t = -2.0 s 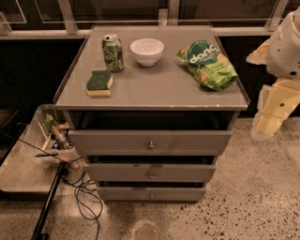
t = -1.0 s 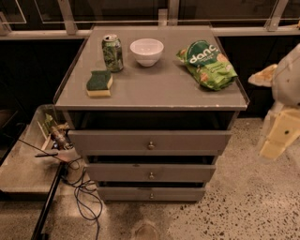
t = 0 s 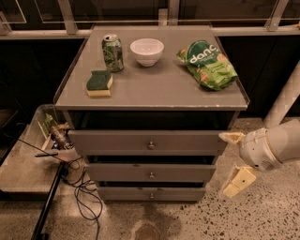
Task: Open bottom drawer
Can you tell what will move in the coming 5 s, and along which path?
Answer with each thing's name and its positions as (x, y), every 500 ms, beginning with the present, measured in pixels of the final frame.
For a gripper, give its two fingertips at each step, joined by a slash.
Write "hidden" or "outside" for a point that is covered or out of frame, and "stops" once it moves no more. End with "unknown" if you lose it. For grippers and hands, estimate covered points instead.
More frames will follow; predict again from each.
robot gripper: (219, 135)/(226, 195) (217, 139)/(223, 196) (215, 143)/(220, 198) (214, 152)/(218, 206) (211, 162)/(214, 218) (209, 167)/(206, 219) (207, 172)/(197, 219) (205, 173)/(196, 220) (201, 176)/(191, 221) (198, 180)/(188, 222) (194, 182)/(185, 224)

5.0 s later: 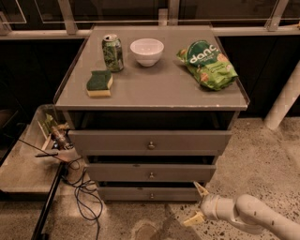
robot gripper: (194, 182)/(185, 224) (191, 183)/(183, 226) (190, 184)/(183, 226) (190, 183)/(183, 224) (190, 183)/(183, 222) (190, 183)/(182, 221) (189, 183)/(181, 219) (188, 182)/(180, 218) (187, 182)/(179, 217) stops

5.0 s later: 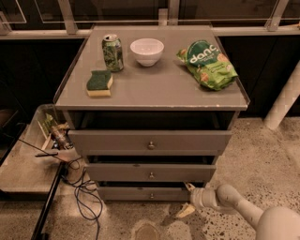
robot gripper: (184, 182)/(177, 217) (185, 183)/(176, 215) (185, 183)/(175, 213) (185, 183)/(175, 211) (186, 182)/(174, 209) (179, 183)/(173, 201) (176, 185)/(173, 198) (175, 188)/(173, 199) (174, 193)/(172, 203) (176, 193)/(174, 204) (176, 195)/(174, 205)

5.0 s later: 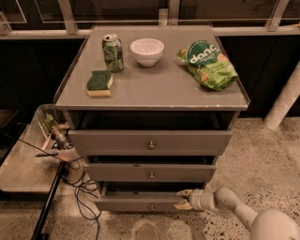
robot gripper: (176, 195)/(174, 205) (176, 195)/(174, 205) (176, 192)/(174, 204) (177, 191)/(174, 204) (177, 195)/(175, 207) (178, 199)/(176, 210) (178, 202)/(176, 213) (178, 201)/(176, 213) (179, 200)/(176, 212) (181, 197)/(177, 212) (182, 203)/(180, 215)

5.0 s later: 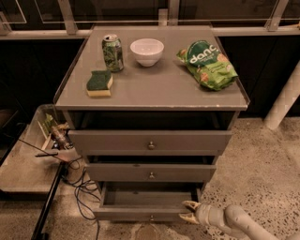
robot gripper: (182, 203)/(180, 215) (182, 207)/(180, 219) (183, 209)/(180, 221) (183, 210)/(180, 222) (183, 209)/(180, 222) (184, 209)/(180, 222) (185, 210)/(181, 222) (185, 211)/(182, 223) (186, 213)/(182, 225) (187, 214)/(184, 225) (188, 215)/(186, 225)

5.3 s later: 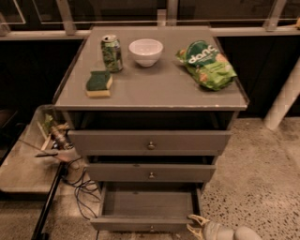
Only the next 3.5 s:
robot gripper: (188, 216)/(187, 225) (189, 218)/(188, 227) (190, 220)/(189, 228) (190, 221)/(189, 229) (190, 221)/(189, 229) (190, 221)/(189, 230) (196, 216)/(193, 234) (202, 210)/(198, 238)

